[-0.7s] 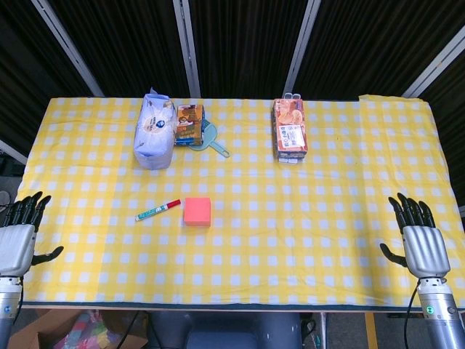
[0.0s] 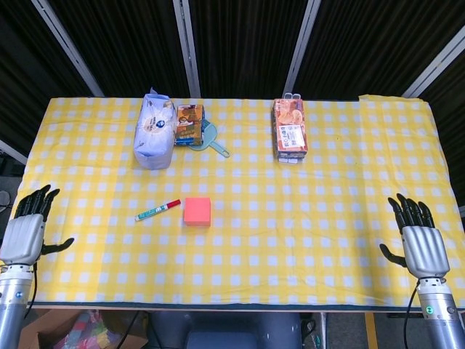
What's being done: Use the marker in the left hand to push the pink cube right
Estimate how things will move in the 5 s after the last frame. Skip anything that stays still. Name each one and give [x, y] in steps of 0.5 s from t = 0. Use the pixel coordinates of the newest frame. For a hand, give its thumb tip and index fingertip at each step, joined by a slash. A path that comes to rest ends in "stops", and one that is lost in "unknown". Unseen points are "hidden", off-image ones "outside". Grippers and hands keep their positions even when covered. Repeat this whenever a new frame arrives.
green marker with red cap: [158, 210] [158, 210] [158, 210] [158, 210] [158, 210] [157, 209] [149, 209] [145, 211] [170, 213] [193, 212] [198, 214]
pink cube: [197, 212] [197, 212] [197, 212] [197, 212] [197, 212] [197, 212] [197, 212] [197, 212] [207, 213] [228, 215] [233, 216]
left robot hand: [73, 239]/[59, 190] [113, 220]/[110, 194] [135, 214]/[133, 197] [144, 214]/[143, 200] [150, 217]/[149, 204] [150, 215]/[149, 206] [141, 213]/[141, 207] [136, 214]/[137, 208] [160, 216]/[162, 209] [183, 215]/[185, 209] [187, 217]/[189, 211]

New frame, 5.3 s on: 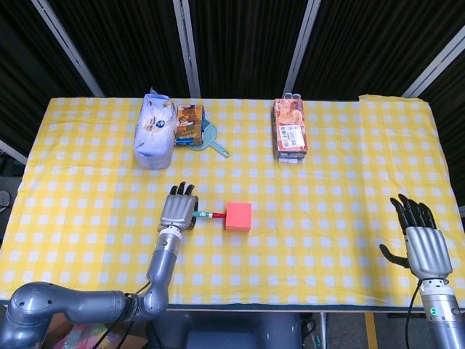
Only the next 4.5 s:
green marker with red cap: [203, 214] [228, 217] [229, 220] [241, 221] [260, 225] [260, 225] [206, 204] [153, 212] [146, 208] [144, 207]
pink cube: [238, 217] [263, 222] [265, 223] [277, 225] [295, 229] [303, 231] stops
left robot hand: [194, 217]/[195, 211] [219, 220]/[220, 213] [220, 222]/[221, 215] [231, 223]/[232, 216] [249, 226]/[252, 220] [250, 226]/[252, 219] [195, 207]/[196, 199] [142, 215]/[144, 208] [133, 223]/[135, 193] [105, 230]/[103, 185]

